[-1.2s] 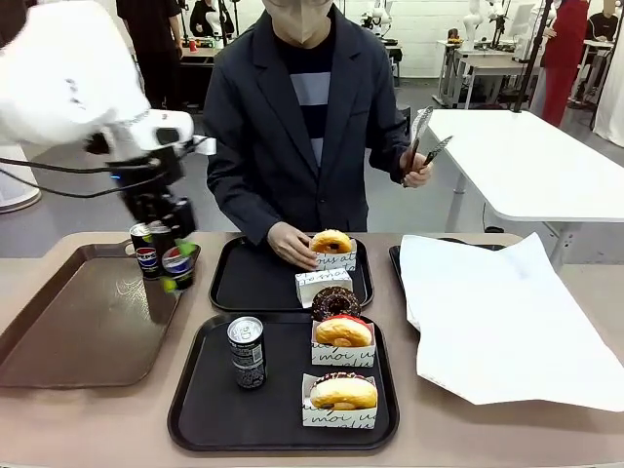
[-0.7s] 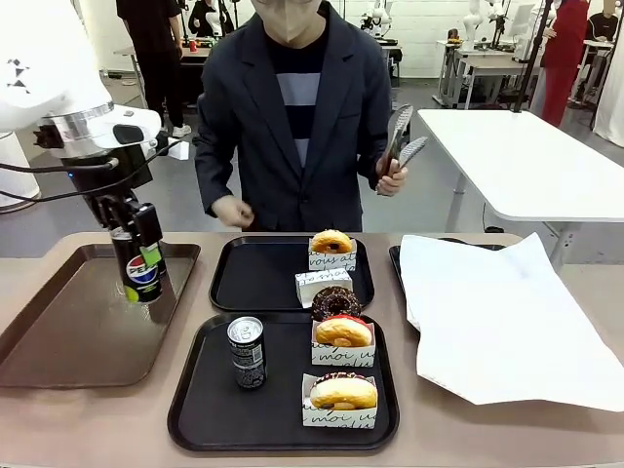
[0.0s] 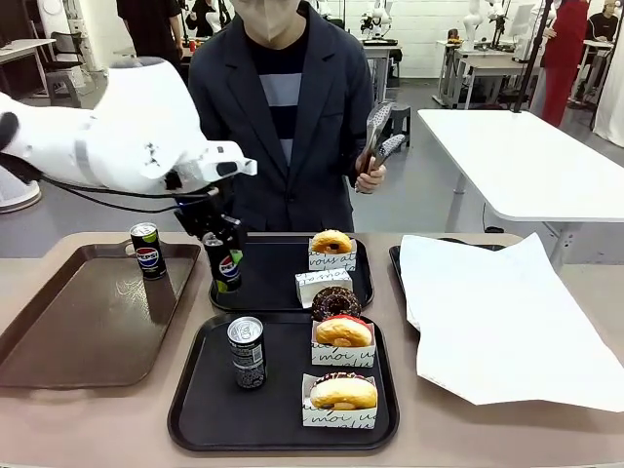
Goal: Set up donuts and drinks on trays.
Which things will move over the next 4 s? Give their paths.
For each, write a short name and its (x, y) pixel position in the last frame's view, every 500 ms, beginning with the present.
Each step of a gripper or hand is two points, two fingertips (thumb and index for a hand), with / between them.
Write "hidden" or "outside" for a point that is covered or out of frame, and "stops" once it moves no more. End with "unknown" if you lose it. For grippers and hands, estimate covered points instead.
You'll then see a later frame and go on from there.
black Pepsi can: (223, 263) (233, 270) stops
hand on the left: (226, 233)/(222, 243) (228, 251)/(224, 263) (239, 257)/(234, 272) (244, 261)/(239, 276) stops
hand on the right: (365, 167)/(370, 173) (363, 168)/(368, 174) (371, 171)/(374, 176) (375, 173)/(379, 179) stops
robot's left gripper: (238, 259)/(216, 252) (250, 267)/(225, 257) (253, 253)/(221, 241) (219, 245)/(181, 231) (191, 259)/(151, 246) (198, 258)/(158, 246) (157, 220)/(115, 233) (83, 190)/(52, 231) (40, 202)/(23, 245)

